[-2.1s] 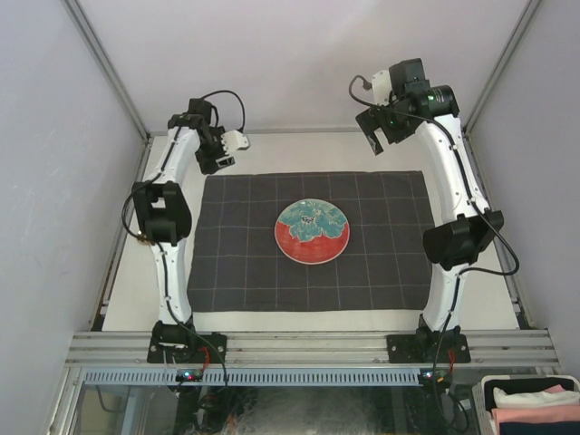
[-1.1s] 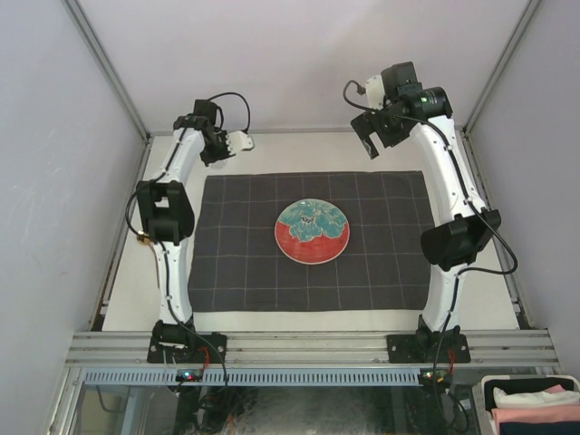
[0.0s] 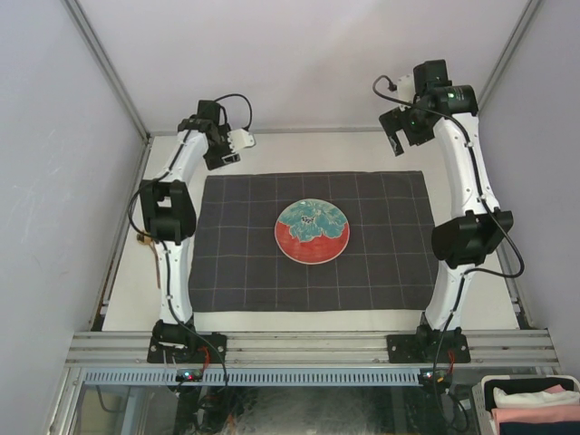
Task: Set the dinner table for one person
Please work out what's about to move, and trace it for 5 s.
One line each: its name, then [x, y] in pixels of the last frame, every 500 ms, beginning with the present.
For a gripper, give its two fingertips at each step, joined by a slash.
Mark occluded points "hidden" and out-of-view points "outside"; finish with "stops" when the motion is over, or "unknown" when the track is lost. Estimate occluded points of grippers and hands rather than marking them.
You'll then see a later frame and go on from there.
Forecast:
clear drinking glass: [217, 159] [219, 157] [231, 151] [277, 143] [298, 150] [263, 160] [255, 176] [254, 193] [254, 201] stops
left gripper: [239, 159]/[233, 142] [236, 159]/[233, 151] [246, 154]/[244, 146] [287, 149]/[286, 141] [296, 154]/[298, 147] [261, 166]/[265, 162] [254, 180]/[255, 175] [253, 194]/[250, 189] [256, 197]/[250, 191] [262, 188]/[252, 183] [238, 186]/[226, 181]
right gripper: [398, 155]/[416, 146] [390, 158]/[408, 148] [388, 157]/[406, 147] [392, 160]/[410, 150] [397, 169]/[415, 159] [395, 172]/[413, 163] [395, 167]/[414, 158] [396, 159]/[415, 150] [392, 160]/[412, 150] [383, 162]/[403, 152] [353, 173]/[366, 161]

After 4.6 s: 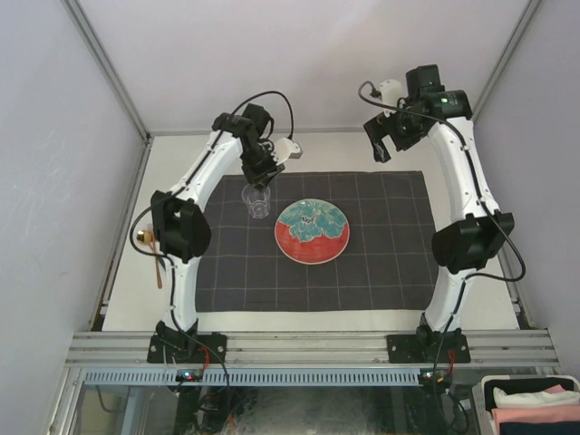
clear drinking glass: [256, 200] [256, 200] [256, 200] [256, 200] [256, 200] [256, 201] [261, 200] [308, 172] [371, 155] [385, 172] [381, 176]
left gripper: [264, 186]/[252, 181] [232, 186]/[219, 181] [199, 186]/[186, 181] [175, 190]/[162, 185] [167, 203]/[153, 198] [163, 218]/[150, 213] [162, 224]/[148, 218] [165, 220]/[151, 214] [171, 209]/[156, 203] [174, 193]/[160, 186] [177, 187]/[163, 180]
right gripper: [382, 162]/[401, 152] [345, 176]/[357, 163] [308, 190]/[312, 174] [281, 204]/[279, 186] [270, 221]/[268, 201] [264, 228]/[262, 211] [264, 210]/[263, 202] [307, 181]/[308, 175] [365, 162]/[370, 158] [376, 176]/[381, 173] [371, 181]/[376, 177]

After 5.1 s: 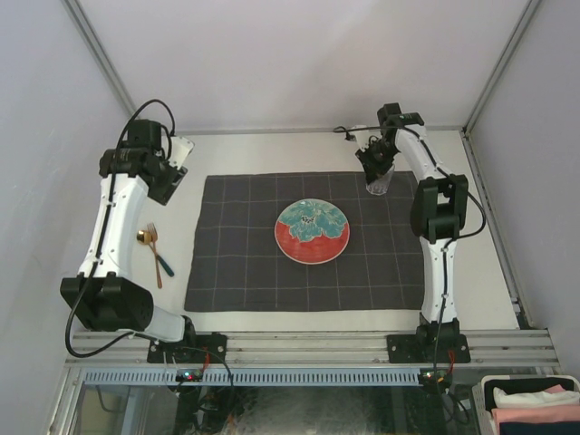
clear drinking glass: [380, 178] [373, 177] [368, 177] [368, 179] stops
left gripper: [178, 185]/[164, 179] [178, 183]/[165, 177] [179, 182]/[165, 176] [179, 182]/[165, 176] [179, 182]/[165, 176] [179, 181]/[165, 175] [180, 179]/[166, 173] [177, 178]/[164, 172] [176, 193]/[163, 188] [173, 223]/[159, 218] [161, 219]/[148, 215]
right gripper: [370, 182]/[375, 179] [363, 182]/[369, 179] [358, 182]/[363, 179] [358, 187]/[365, 182] [360, 202]/[371, 193] [355, 197]/[369, 188] [356, 186]/[370, 176] [372, 175]/[389, 166] [384, 188]/[404, 180] [381, 220]/[400, 212] [377, 202]/[396, 193]

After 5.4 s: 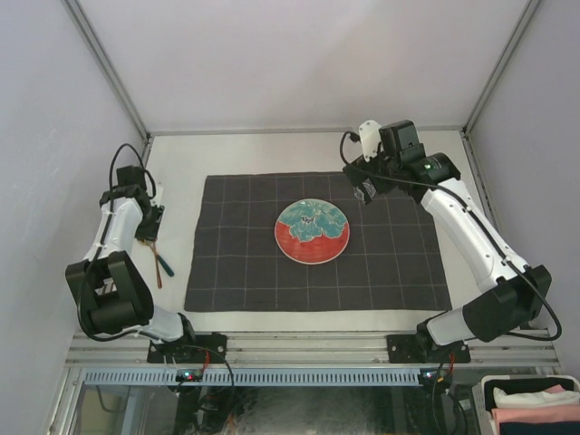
gold spoon with green handle: [155, 252] [155, 252] [155, 252] [156, 251] [159, 250] [154, 239] [154, 227] [188, 220] [213, 215] [236, 215] [268, 222]
left gripper: [157, 231]/[142, 227] [162, 254]/[143, 256] [163, 257]/[148, 263] [162, 257]/[152, 263] [161, 256]/[157, 259] [156, 247]/[152, 248] [155, 235]/[151, 235] [185, 231]/[181, 228] [206, 222]/[201, 219] [227, 222]/[224, 218] [257, 226]/[255, 222]
right gripper: [365, 204]/[384, 194] [361, 185]/[379, 176] [351, 176]/[369, 167] [346, 176]/[364, 166] [343, 178]/[362, 166] [341, 182]/[359, 170] [339, 187]/[356, 175] [343, 188]/[360, 176] [353, 195]/[370, 183] [363, 194]/[381, 183] [365, 195]/[382, 184]

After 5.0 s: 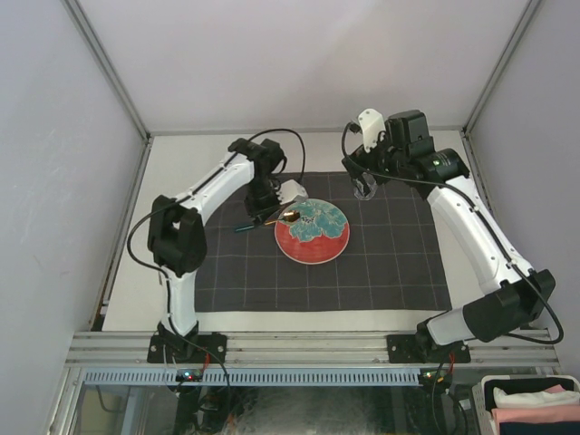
gold spoon with green handle: [268, 222] [288, 228] [319, 238] [342, 251] [361, 263] [365, 269] [364, 275] stops
left gripper: [257, 226]/[256, 222] [277, 230]/[276, 226] [309, 242]/[308, 237] [331, 254]/[331, 249] [349, 265]/[349, 261] [353, 271]/[353, 266] [351, 279]/[351, 270] [349, 275]/[348, 258] [324, 242]/[319, 226] [257, 213]/[246, 201] [217, 212]/[204, 202]
right gripper: [365, 195]/[382, 184] [376, 199]/[393, 189] [388, 213]/[406, 203] [416, 221]/[435, 214] [445, 223]/[465, 220] [452, 229]/[473, 227] [452, 239]/[474, 237] [451, 245]/[473, 244] [437, 247]/[456, 241] [401, 256]/[411, 242] [378, 263]/[379, 245]

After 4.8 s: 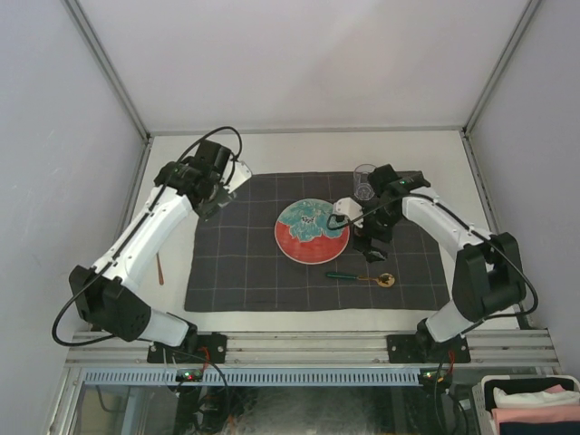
left gripper: [220, 209]/[208, 199] [209, 218]/[197, 208] [205, 223]/[192, 213] [203, 226]/[190, 216] [201, 228]/[188, 218] [201, 229]/[188, 219] [201, 230]/[188, 220] [201, 234]/[188, 224] stops
right gripper: [384, 259]/[385, 241] [366, 272]/[367, 255] [358, 287]/[358, 269] [357, 291]/[357, 275] [356, 287]/[356, 275] [356, 283]/[356, 276] [354, 282]/[354, 277] [355, 285]/[355, 278] [355, 286]/[355, 281] [357, 286]/[357, 280] [358, 282]/[358, 277]

